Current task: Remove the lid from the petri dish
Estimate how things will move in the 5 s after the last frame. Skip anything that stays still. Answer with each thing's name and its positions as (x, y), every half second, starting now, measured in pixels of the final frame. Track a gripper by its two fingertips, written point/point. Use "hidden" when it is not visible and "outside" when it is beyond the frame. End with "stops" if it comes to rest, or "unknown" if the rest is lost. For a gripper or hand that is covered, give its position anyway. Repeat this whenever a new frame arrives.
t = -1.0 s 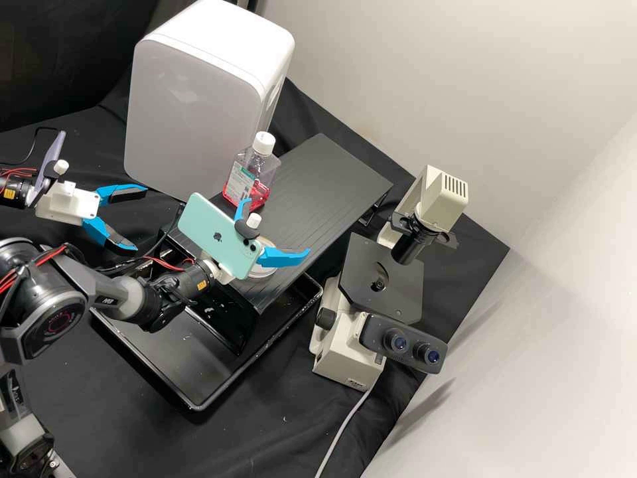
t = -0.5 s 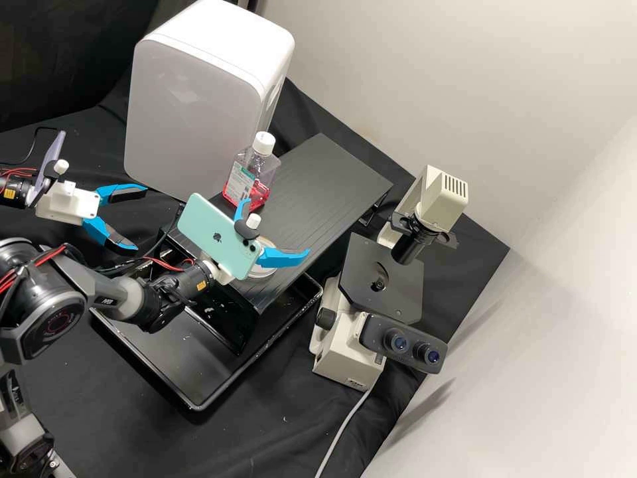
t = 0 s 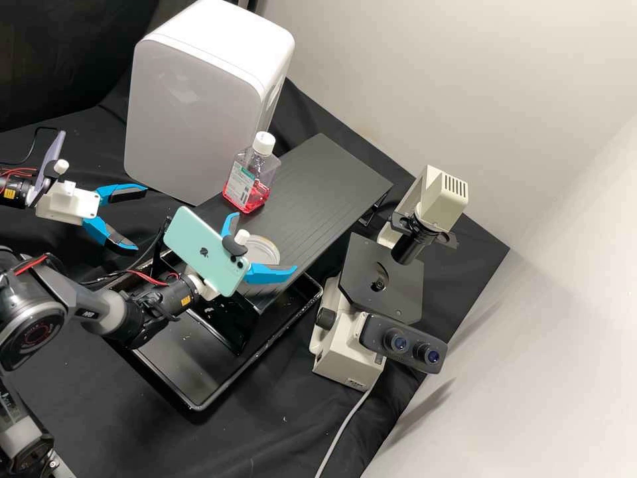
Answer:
clear petri dish lid: (256, 255) (256, 255) (256, 255) (256, 255) (256, 255) (256, 255) (262, 248) (259, 233) (240, 218) (227, 209) (224, 213)
robot's right gripper: (292, 273)/(239, 219) (289, 280)/(237, 227) (285, 272)/(244, 231) (285, 272)/(244, 231) (287, 270)/(246, 229) (295, 256)/(252, 213) (261, 222)/(210, 186) (255, 223)/(204, 189) (249, 231)/(199, 200) (254, 241)/(190, 201) (254, 242)/(191, 201)

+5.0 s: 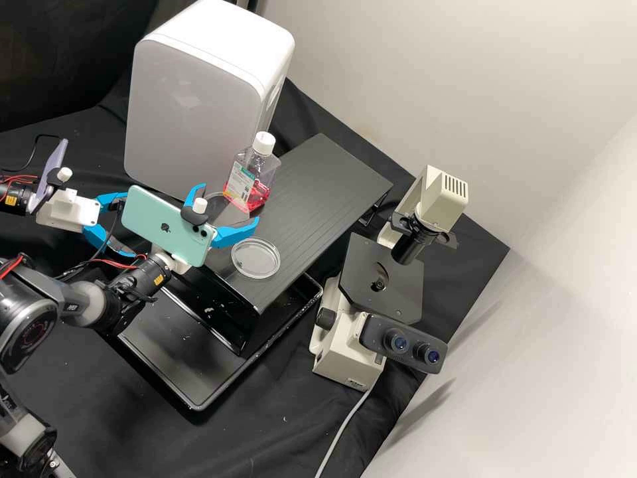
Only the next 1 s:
clear petri dish lid: (224, 212) (219, 220) (218, 224)
robot's right gripper: (255, 223)/(205, 189) (249, 231)/(199, 200) (254, 241)/(190, 201)

